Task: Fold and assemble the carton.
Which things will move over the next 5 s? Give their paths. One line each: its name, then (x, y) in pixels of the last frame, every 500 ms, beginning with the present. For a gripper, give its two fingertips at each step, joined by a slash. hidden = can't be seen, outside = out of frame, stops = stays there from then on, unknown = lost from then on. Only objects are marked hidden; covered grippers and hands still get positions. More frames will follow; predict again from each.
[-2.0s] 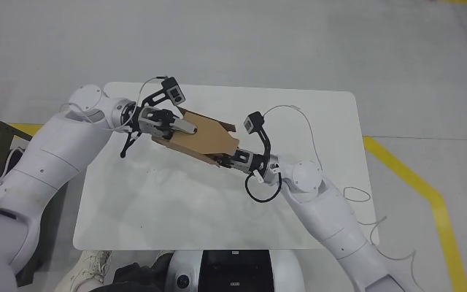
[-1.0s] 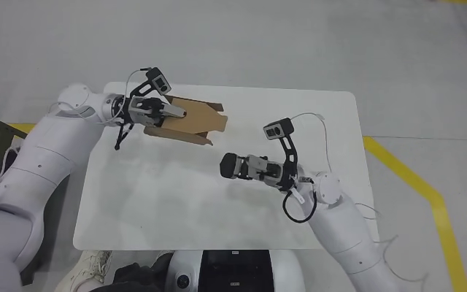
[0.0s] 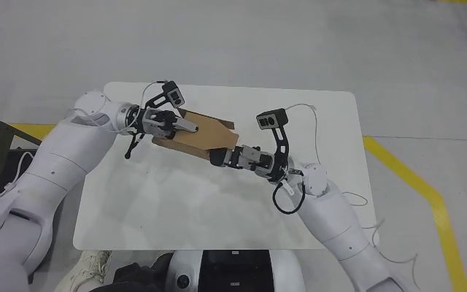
brown cardboard carton: (195, 135) (192, 136) (189, 135) (190, 149) (189, 148) (187, 145) (187, 145) (177, 134) (177, 139) stops
robot's left gripper: (199, 131)/(199, 130) (199, 132)/(199, 131) (192, 128)/(191, 128) (195, 145)/(194, 144) (191, 138)/(190, 137) (192, 137)/(192, 136) (194, 139)/(194, 138) (183, 127)/(183, 127) (188, 135)/(188, 134) stops
robot's right gripper: (245, 150)/(210, 150) (238, 150)/(205, 152) (269, 145)/(226, 144) (284, 126)/(241, 128) (266, 139)/(225, 141) (260, 139)/(218, 142) (246, 140)/(209, 146) (277, 137)/(230, 138) (255, 130)/(220, 138) (236, 133)/(210, 143) (240, 126)/(213, 137)

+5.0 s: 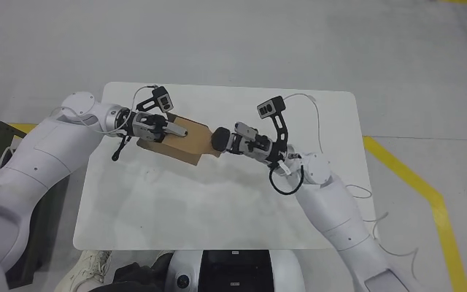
robot's right gripper: (240, 126)/(213, 137) (229, 127)/(208, 141) (239, 116)/(213, 131) (239, 113)/(214, 130) (233, 118)/(205, 140) (243, 116)/(210, 135) (254, 117)/(218, 133) (222, 123)/(203, 142) (255, 108)/(223, 125) (248, 114)/(213, 135) (233, 120)/(199, 141)

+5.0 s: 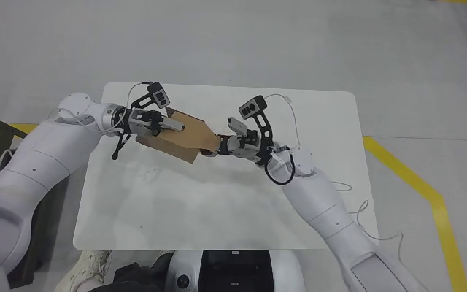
robot's right gripper: (233, 120)/(199, 141) (227, 124)/(192, 142) (228, 123)/(192, 141) (228, 124)/(193, 141) (260, 116)/(216, 131) (253, 118)/(211, 133) (225, 115)/(202, 137) (209, 122)/(195, 143) (203, 125)/(192, 145) (198, 127)/(192, 148) (202, 129)/(196, 148)

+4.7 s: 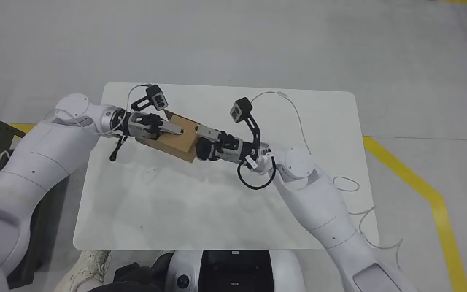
brown cardboard carton: (171, 137) (169, 135) (168, 133) (170, 135) (170, 140) (169, 143) (167, 146) (167, 151) (173, 165) stops
robot's left gripper: (184, 133)/(184, 132) (183, 132)/(183, 132) (178, 127)/(178, 126) (181, 134)/(181, 133) (180, 131)/(180, 131) (182, 136)/(182, 136) (182, 136)/(182, 136) (181, 145)/(181, 145) (188, 158)/(188, 157) (192, 159)/(192, 159) (192, 159)/(192, 159)
robot's right gripper: (199, 128)/(193, 148) (201, 131)/(194, 150) (219, 125)/(207, 142) (211, 122)/(205, 137) (229, 147)/(228, 128) (230, 158)/(228, 130) (228, 158)/(228, 131) (224, 158)/(240, 111) (216, 170)/(228, 124) (206, 182)/(216, 137) (201, 178)/(209, 144)

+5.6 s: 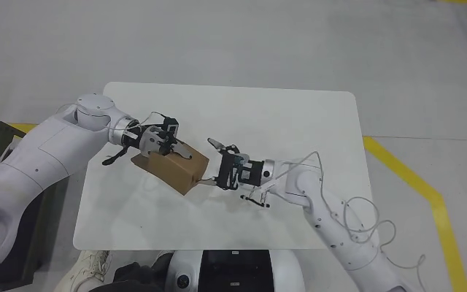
robot's right gripper: (198, 186)/(208, 142) (194, 176)/(206, 139) (191, 174)/(204, 137) (190, 172)/(206, 135) (203, 180)/(225, 129) (209, 189)/(228, 136) (214, 194)/(231, 142) (218, 192)/(235, 142) (204, 210)/(216, 156) (200, 208)/(214, 154) (208, 201)/(224, 147)

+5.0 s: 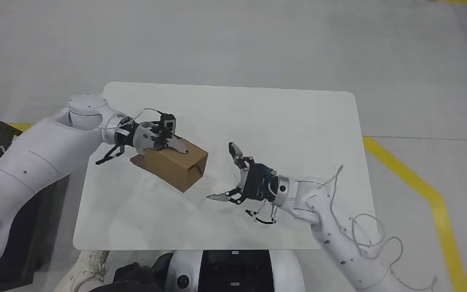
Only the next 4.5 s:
brown cardboard carton: (172, 163) (182, 160) (191, 157) (202, 156) (215, 157) (223, 158) stops
robot's left gripper: (189, 154)/(189, 154) (206, 142)/(206, 142) (206, 152)/(207, 151) (219, 156)/(220, 156) (226, 152)/(227, 152) (223, 158)/(260, 146) (220, 155)/(251, 128) (192, 136)/(199, 97) (173, 136)/(170, 96) (173, 136)/(170, 96)
robot's right gripper: (208, 201)/(224, 147) (226, 189)/(248, 139) (238, 190)/(262, 143) (249, 187)/(274, 142) (255, 184)/(280, 141) (254, 184)/(279, 141) (249, 186)/(274, 141) (241, 172)/(262, 138) (229, 160)/(230, 160) (226, 159)/(226, 159)

